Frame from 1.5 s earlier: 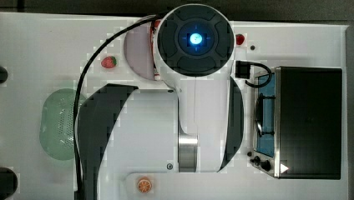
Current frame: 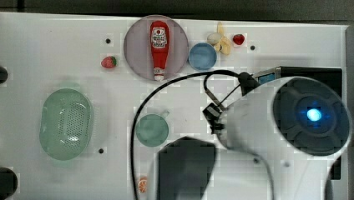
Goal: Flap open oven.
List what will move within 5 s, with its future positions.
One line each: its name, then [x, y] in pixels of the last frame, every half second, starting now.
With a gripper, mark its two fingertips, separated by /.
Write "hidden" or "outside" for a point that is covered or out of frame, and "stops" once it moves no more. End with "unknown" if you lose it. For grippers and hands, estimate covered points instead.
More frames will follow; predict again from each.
blue oven door with black handle: [265, 114] [265, 114] [265, 114] [265, 114] [265, 114] [265, 114] [255, 114] [241, 113] [235, 113] stops
gripper: [226, 138]/[217, 128] [261, 120]/[251, 115] [278, 117]/[268, 116] [280, 123]/[270, 122] [274, 121]/[265, 120] [273, 118]/[265, 118] [253, 113]/[245, 114] [228, 112]/[220, 114] [213, 118]/[207, 118] [208, 110]/[201, 109] [192, 94]/[184, 89]

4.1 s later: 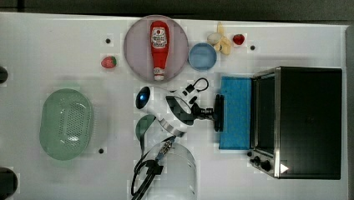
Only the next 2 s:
gripper: [213, 117]/[207, 117] [205, 109]/[198, 107] [189, 92]/[182, 86] [196, 116]/[189, 107] [206, 128]/[198, 117]

